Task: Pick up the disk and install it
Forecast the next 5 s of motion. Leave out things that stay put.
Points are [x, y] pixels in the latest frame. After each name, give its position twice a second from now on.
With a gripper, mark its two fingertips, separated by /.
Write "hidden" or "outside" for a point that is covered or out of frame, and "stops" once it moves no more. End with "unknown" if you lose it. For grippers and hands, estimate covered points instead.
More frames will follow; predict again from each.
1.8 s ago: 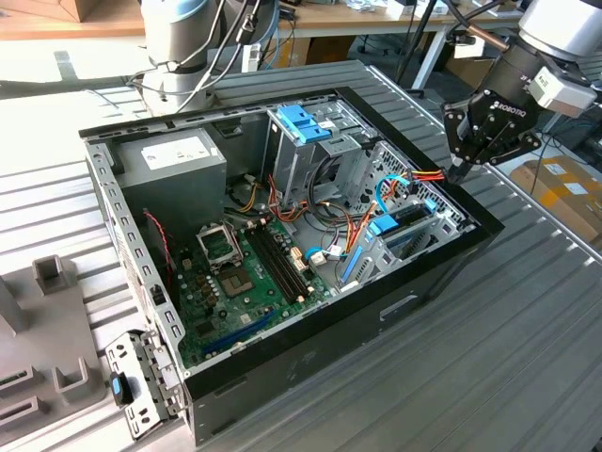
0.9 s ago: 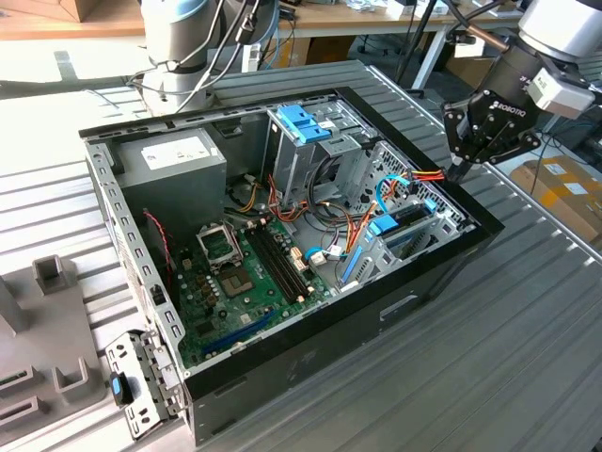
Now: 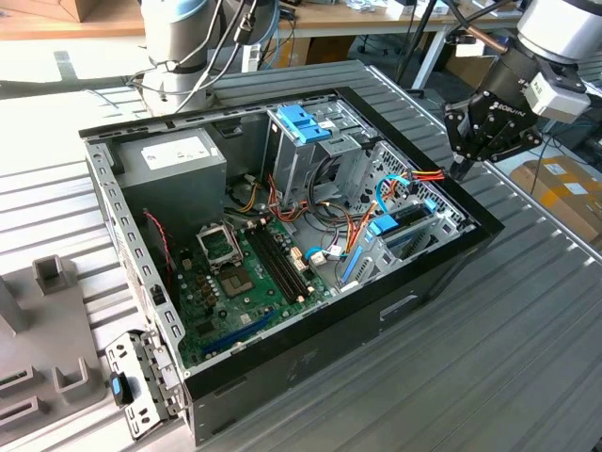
gripper: [455, 172]/[456, 172] [454, 170]/[454, 170] [452, 170]/[455, 171] [445, 168]/[462, 173] [441, 166]/[467, 173] [441, 166]/[467, 173] [441, 167]/[467, 173] [440, 169]/[465, 175] [439, 171]/[464, 177] stops

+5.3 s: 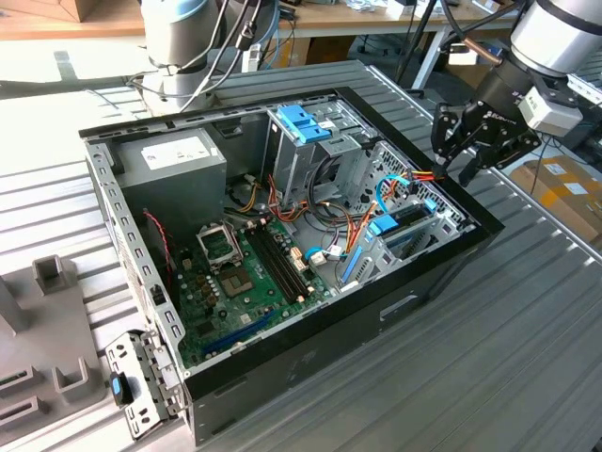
gripper: [438, 173]/[462, 179] [445, 176]/[454, 178] [447, 176]/[452, 178] [447, 176]/[452, 177] [449, 173]/[453, 174] [447, 173]/[451, 174] [445, 174]/[449, 175] [445, 176]/[450, 177] stops

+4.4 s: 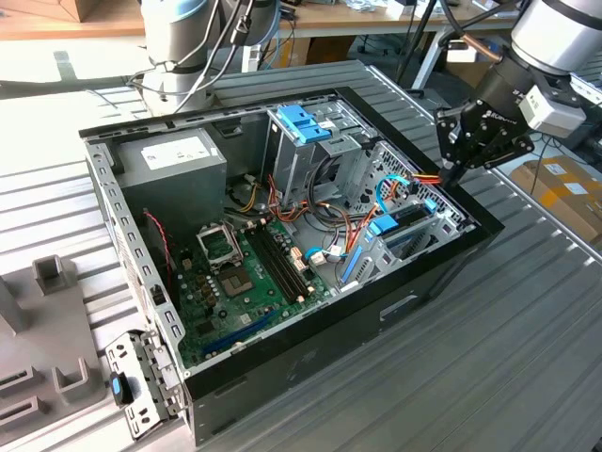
multicolored power cable with black connector: [426, 179] [425, 180] [424, 182] [422, 184] [412, 188] [403, 192] stops
gripper: [445, 178]/[450, 179] [445, 180]/[449, 181] [444, 181]/[448, 182] [442, 183]/[446, 184] [434, 186]/[439, 187] [422, 191]/[427, 192] stops

